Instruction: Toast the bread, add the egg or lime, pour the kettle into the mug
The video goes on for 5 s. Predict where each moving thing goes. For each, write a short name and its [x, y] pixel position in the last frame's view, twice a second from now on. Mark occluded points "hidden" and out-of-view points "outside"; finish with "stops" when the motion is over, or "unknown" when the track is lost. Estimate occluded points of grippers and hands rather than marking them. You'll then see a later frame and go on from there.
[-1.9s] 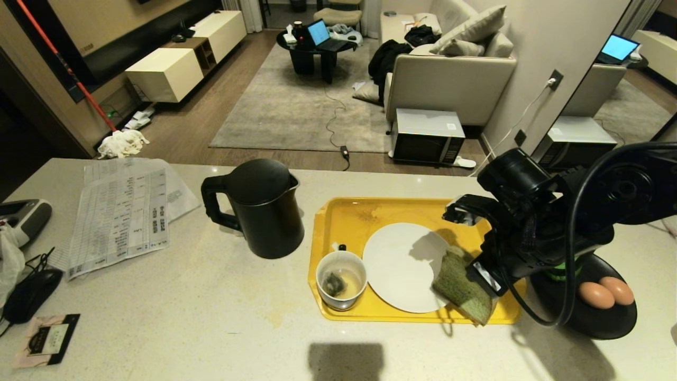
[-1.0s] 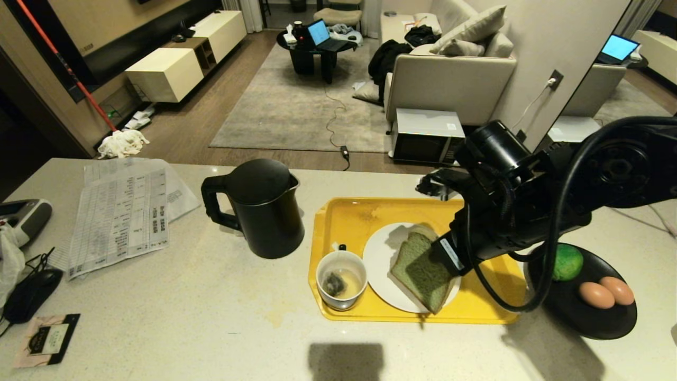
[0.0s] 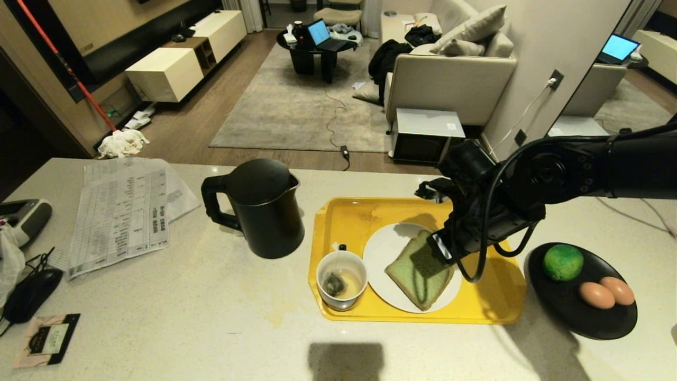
robot's right gripper: [441, 252] [449, 246] [470, 223] [551, 160] outside outside outside outside outside outside outside

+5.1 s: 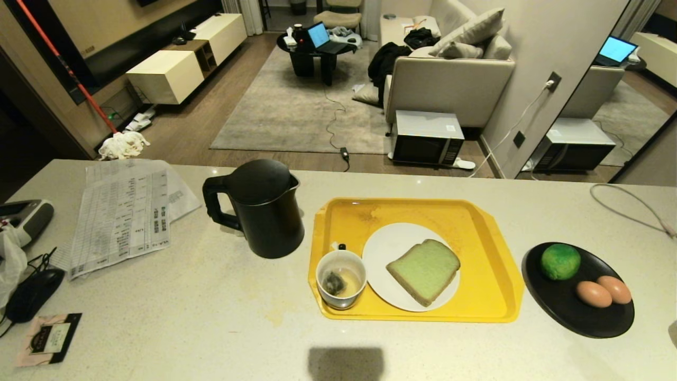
green bread slice: [424, 272] [426, 268] [428, 264] [431, 258] [431, 256] [429, 260] [426, 267] [424, 273] [423, 275] stops

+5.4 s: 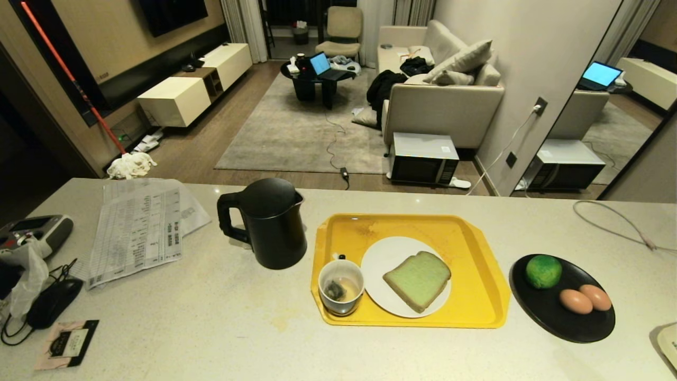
green bread slice: [418, 280] [376, 275] [316, 278] [298, 280] [236, 300] [218, 307] stops
brown egg: hidden hidden hidden [674, 362] [592, 307] [567, 290] stops

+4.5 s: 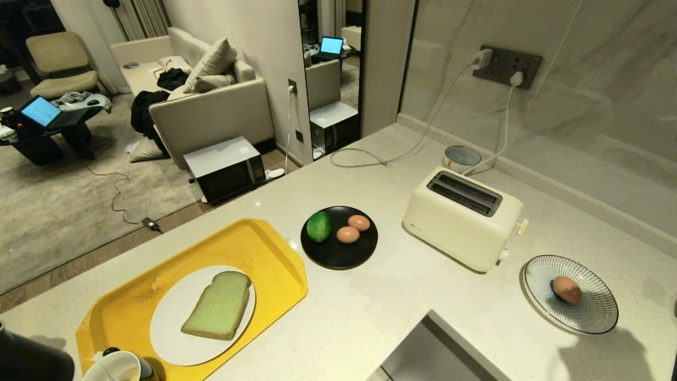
robot's right gripper: outside outside [625, 290] [602, 290] [591, 290] [580, 287] [576, 288] stops

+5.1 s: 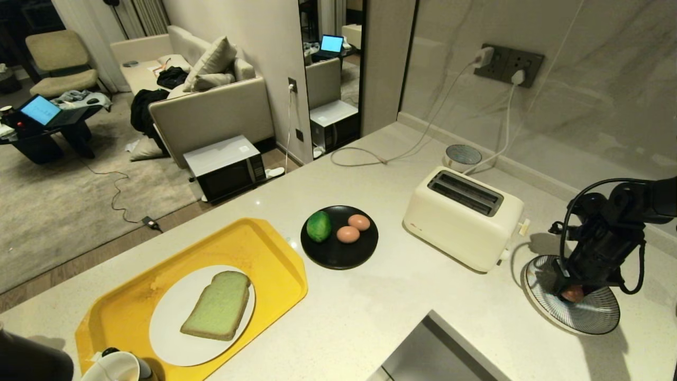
green bread slice: [217, 307] [217, 307] [217, 307] [217, 307] [217, 307] [217, 307] [245, 295] [309, 281] [383, 275] [441, 285] [451, 288]
brown egg: [570, 289] [573, 286] [591, 278] [622, 260] [658, 224] hidden hidden hidden [652, 174] [608, 188] [570, 212]
robot's right gripper: [572, 290] [575, 287] [592, 280] [625, 267] [663, 228] outside outside outside [665, 184] [617, 196] [580, 218]

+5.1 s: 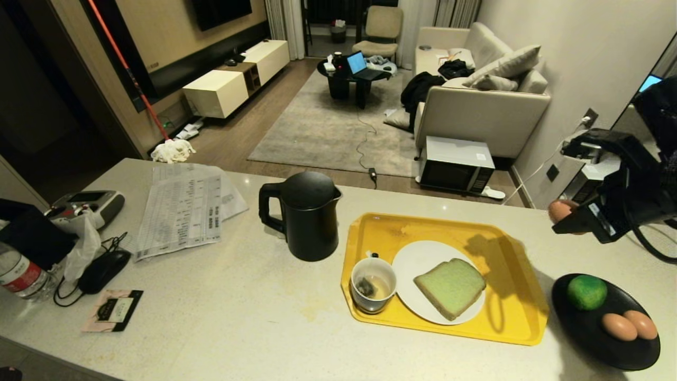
brown egg: [566, 215] [524, 240] [498, 266] [481, 271] [463, 277] [456, 280] stops
robot's right gripper: [575, 221] [533, 245] [506, 270] [483, 281] [468, 284] [458, 282] [458, 285] [460, 286] [471, 274] [531, 258] [647, 220]

